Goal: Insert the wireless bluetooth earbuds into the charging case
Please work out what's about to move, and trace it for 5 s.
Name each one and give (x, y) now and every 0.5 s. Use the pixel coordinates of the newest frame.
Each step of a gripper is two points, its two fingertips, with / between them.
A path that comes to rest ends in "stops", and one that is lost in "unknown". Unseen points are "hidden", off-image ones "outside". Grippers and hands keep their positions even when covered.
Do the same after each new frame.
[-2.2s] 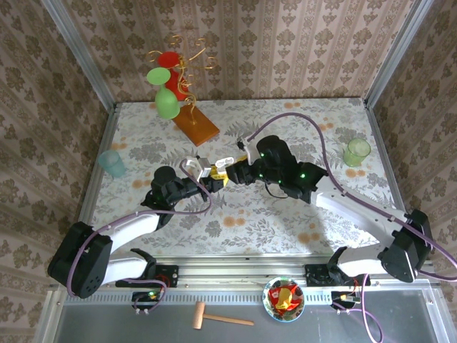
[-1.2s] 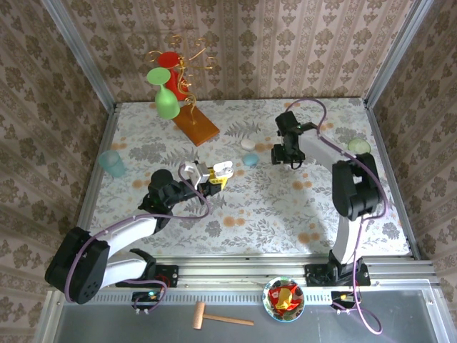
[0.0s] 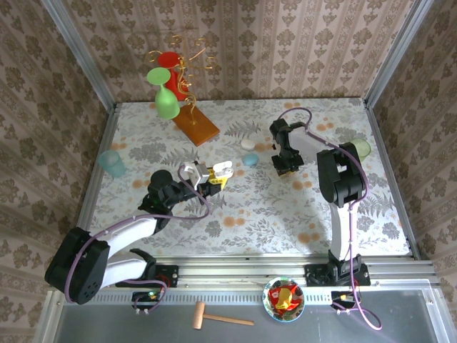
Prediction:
robot's right gripper: (284, 174)/(289, 172) (282, 171)/(287, 170) (285, 171)/(286, 171) (294, 169)/(295, 169) (284, 176)/(286, 174) (273, 179)/(279, 174) (273, 166)/(285, 166) (265, 173)/(275, 173) stops

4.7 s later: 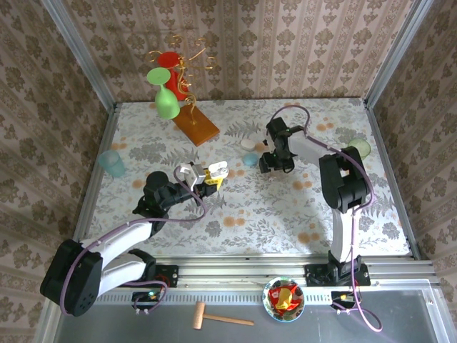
robot's right gripper: (265, 171)/(278, 169) (264, 180)/(275, 178) (265, 180)/(277, 178) (265, 179)/(274, 174) (266, 179)/(274, 175) (268, 182)/(274, 178) (269, 181)/(272, 180) (267, 162)/(269, 161) (238, 150)/(240, 148) (217, 165)/(218, 164) (212, 167)/(214, 165)

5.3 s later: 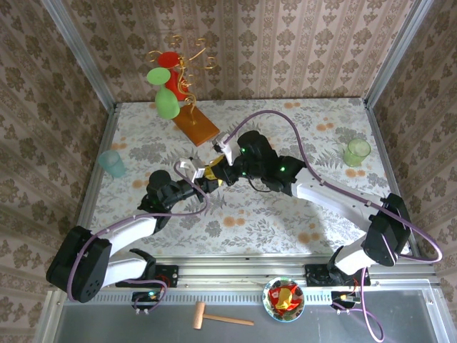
white charging case: hidden (216, 164) (217, 163) (217, 163) (216, 162) (218, 169) (221, 174) (223, 181) (226, 188) (226, 190) (245, 165)
robot's left gripper: (221, 170)/(223, 174) (219, 168)/(222, 171) (219, 168)/(221, 171) (219, 168)/(221, 171) (219, 167)/(221, 171) (220, 170)/(222, 175) (219, 173)/(221, 177) (223, 181)/(225, 186) (226, 189)/(227, 194) (227, 191)/(228, 196) (218, 171)/(228, 197)
robot's right gripper: (211, 167)/(213, 165) (211, 168)/(217, 162) (212, 167)/(229, 150) (216, 165)/(233, 151) (217, 163)/(235, 150) (215, 152)/(234, 143) (221, 162)/(240, 152) (239, 186)/(245, 168) (235, 197)/(234, 184) (231, 196)/(231, 190) (243, 170)/(244, 166)

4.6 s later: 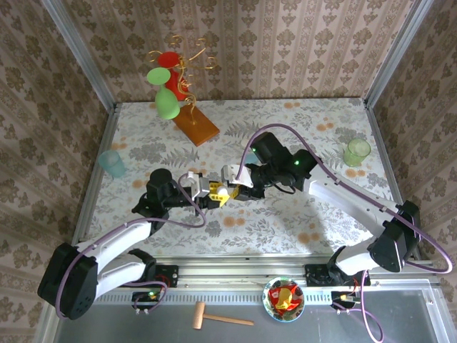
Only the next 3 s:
white charging case: (226, 191) (250, 159) (258, 180) (257, 184) stops
robot's left gripper: (227, 191)/(228, 196) (214, 169)/(226, 194) (213, 179)/(225, 202) (194, 165)/(213, 182) (147, 169)/(172, 173) (139, 167)/(163, 168) (138, 162)/(163, 162)
robot's right gripper: (231, 195)/(231, 190) (251, 160)/(254, 158) (256, 183)/(259, 183) (257, 178)/(273, 180) (300, 159)/(326, 158) (305, 160)/(329, 160) (305, 160)/(330, 160)

